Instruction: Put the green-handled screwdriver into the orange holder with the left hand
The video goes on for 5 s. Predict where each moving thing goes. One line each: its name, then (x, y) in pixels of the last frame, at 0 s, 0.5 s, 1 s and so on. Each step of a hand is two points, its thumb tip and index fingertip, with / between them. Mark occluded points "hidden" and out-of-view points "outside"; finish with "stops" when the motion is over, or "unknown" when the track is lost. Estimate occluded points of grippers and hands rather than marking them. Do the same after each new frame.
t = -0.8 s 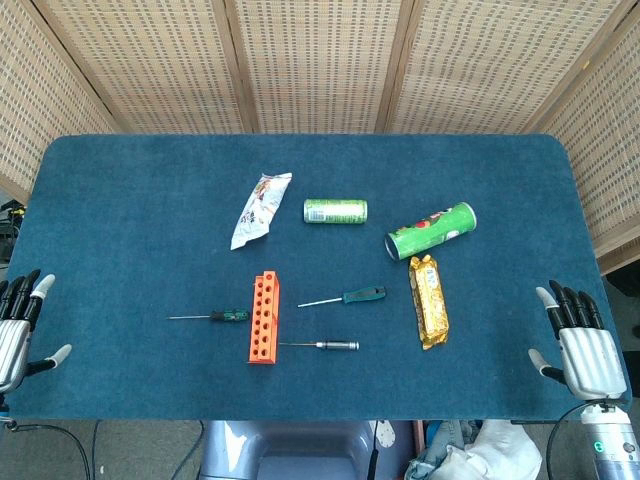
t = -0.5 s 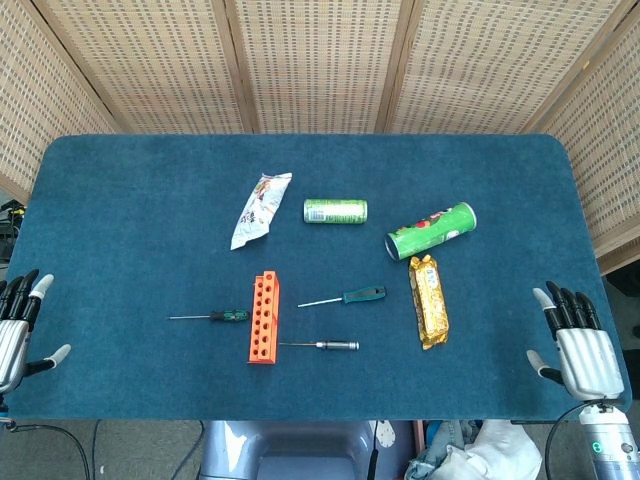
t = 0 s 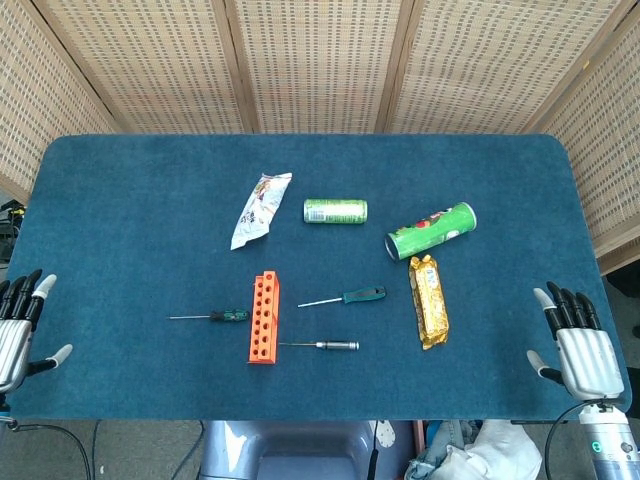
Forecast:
green and black screwdriver: (220, 316) (220, 316) (220, 316) (220, 316) (220, 316) (220, 316) (220, 316) (220, 316) (217, 313) (206, 296) (223, 282)
left robot hand: (71, 346)/(55, 276) (82, 343)/(69, 275) (114, 336)/(107, 278) (168, 323)/(169, 286) (202, 319)/(204, 291) (220, 323)/(224, 298) (228, 325)/(232, 302) (234, 324)/(236, 305) (231, 319)/(231, 304) (221, 299)/(215, 282) (235, 287)/(227, 269)

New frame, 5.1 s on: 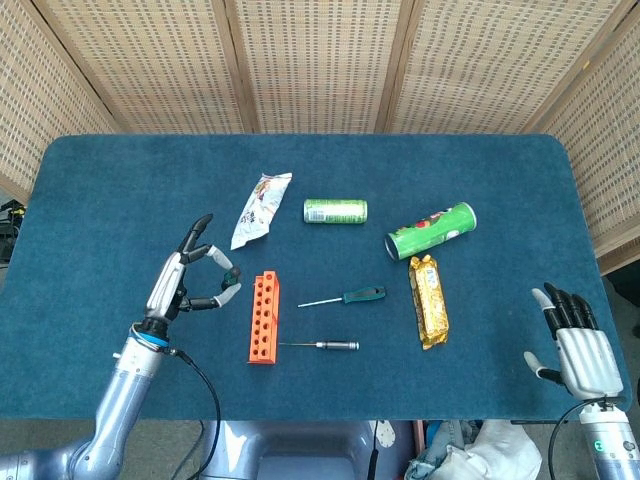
green and black screwdriver: (228, 280) (255, 279) (274, 276) (280, 275) (279, 275) (270, 277) (266, 284) stops
left robot hand: (239, 285)/(231, 267) (266, 284)/(259, 266) (285, 281)/(278, 262) (292, 280)/(284, 261) (289, 281)/(281, 263) (278, 284)/(271, 266) (272, 291)/(265, 273) (269, 294)/(262, 277) (266, 292)/(259, 276) (265, 292)/(261, 275) (264, 291)/(263, 265)

